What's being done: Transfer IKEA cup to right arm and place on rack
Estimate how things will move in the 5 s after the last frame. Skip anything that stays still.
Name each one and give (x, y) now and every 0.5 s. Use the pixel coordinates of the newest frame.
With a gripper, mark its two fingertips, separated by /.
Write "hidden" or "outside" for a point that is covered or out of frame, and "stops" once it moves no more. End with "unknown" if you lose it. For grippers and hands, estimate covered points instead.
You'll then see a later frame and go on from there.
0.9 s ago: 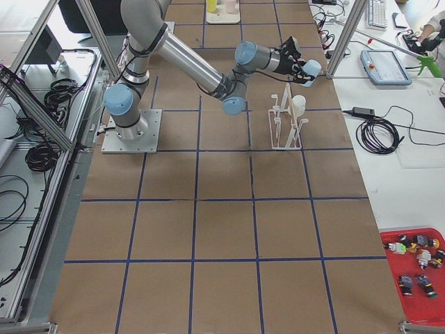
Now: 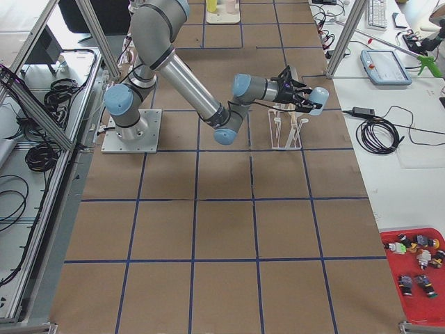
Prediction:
light blue cup: (318, 101) (316, 105) (314, 110) (313, 112) (311, 113) (310, 113) (307, 118) (303, 123) stops
robot's right gripper: (319, 93)/(323, 106) (317, 102)/(321, 115) (315, 105)/(319, 117) (314, 104)/(318, 117) (311, 107)/(314, 119) (311, 106)/(314, 119) (309, 104)/(314, 120) (312, 99)/(317, 116) (313, 85)/(318, 102) (290, 76)/(293, 94) (261, 67)/(260, 87)

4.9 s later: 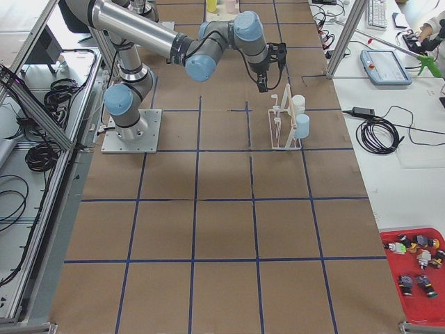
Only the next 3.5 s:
robot's right gripper: (267, 71)/(266, 91) (241, 61)/(240, 79) (235, 55)/(236, 70) (232, 45)/(233, 60) stops

